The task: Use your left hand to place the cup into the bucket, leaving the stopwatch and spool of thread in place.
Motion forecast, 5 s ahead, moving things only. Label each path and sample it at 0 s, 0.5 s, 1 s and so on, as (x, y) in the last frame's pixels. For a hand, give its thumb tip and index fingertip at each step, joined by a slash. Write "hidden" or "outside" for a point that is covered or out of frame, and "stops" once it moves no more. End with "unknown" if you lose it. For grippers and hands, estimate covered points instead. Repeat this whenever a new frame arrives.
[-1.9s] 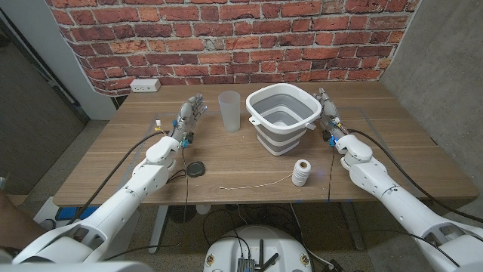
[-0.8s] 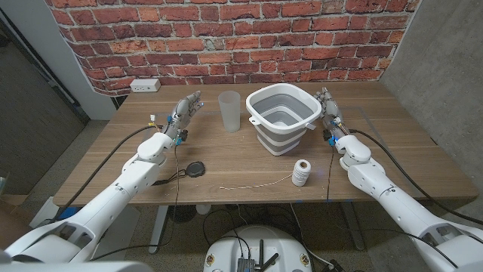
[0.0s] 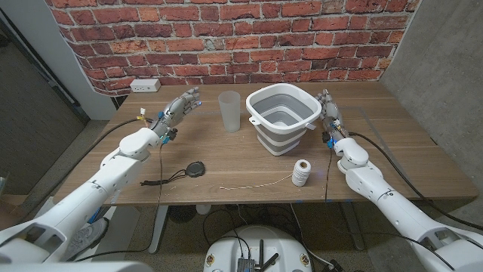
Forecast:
left robot hand: (200, 103)/(198, 88) (198, 105)/(197, 89) (201, 108)/(200, 91) (206, 111)/(204, 93) (210, 115)/(208, 97) (215, 118)/(214, 99) (220, 117)/(218, 100) (224, 116)/(221, 101) (229, 115)/(225, 101) (234, 116)/(228, 102) (236, 116)/(230, 103)
right robot hand: (325, 90)/(317, 96) (326, 91)/(318, 97) (328, 92)/(320, 98) (330, 93)/(322, 99) (331, 94)/(323, 99) (331, 94)/(323, 99) (332, 94)/(324, 100) (332, 94)/(324, 100) (334, 95)/(325, 100) stops

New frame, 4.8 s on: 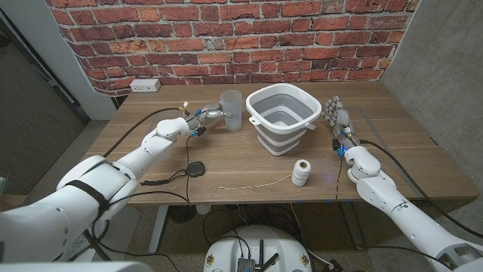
frosted plastic cup: (232, 110) (231, 110) (230, 109) (227, 106) (223, 102) (220, 98) (221, 89) (223, 78) (232, 65) (244, 54) (259, 45)
left robot hand: (236, 116)/(229, 103) (236, 116)/(231, 103) (235, 115)/(231, 102) (233, 113)/(228, 99) (230, 109)/(225, 95) (228, 106)/(222, 91) (229, 97)/(222, 83) (230, 86)/(224, 73) (239, 73)/(232, 60) (250, 61)/(244, 48) (265, 52)/(258, 39)

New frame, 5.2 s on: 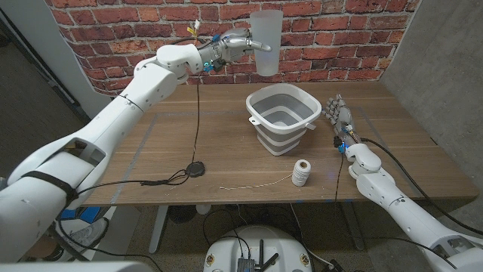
frosted plastic cup: (266, 42) (281, 44) (291, 52) (297, 63) (297, 74) (297, 85) (297, 96) (296, 101) (294, 105) stops
left robot hand: (271, 49)/(264, 36) (284, 51)/(278, 38) (292, 59)/(288, 45) (297, 69)/(295, 54) (297, 81)/(297, 65) (297, 92)/(299, 76) (297, 102)/(301, 86) (295, 108)/(301, 92) (292, 113)/(300, 96) stops
right robot hand: (339, 95)/(328, 100) (339, 97)/(328, 104) (340, 99)/(330, 105) (342, 100)/(332, 106) (343, 101)/(333, 106) (345, 101)/(334, 106) stops

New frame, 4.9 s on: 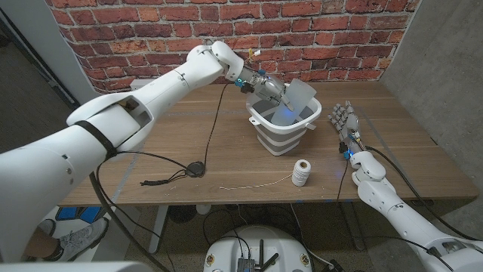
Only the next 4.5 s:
frosted plastic cup: (293, 103) (291, 118) stops
left robot hand: (291, 110)/(301, 95) (291, 108)/(302, 97) (290, 107)/(302, 97) (291, 105)/(302, 95) (291, 98)/(302, 89) (287, 88)/(299, 78) (287, 78)/(292, 69) (282, 73)/(281, 62) (269, 70)/(266, 59) (256, 68)/(250, 58)

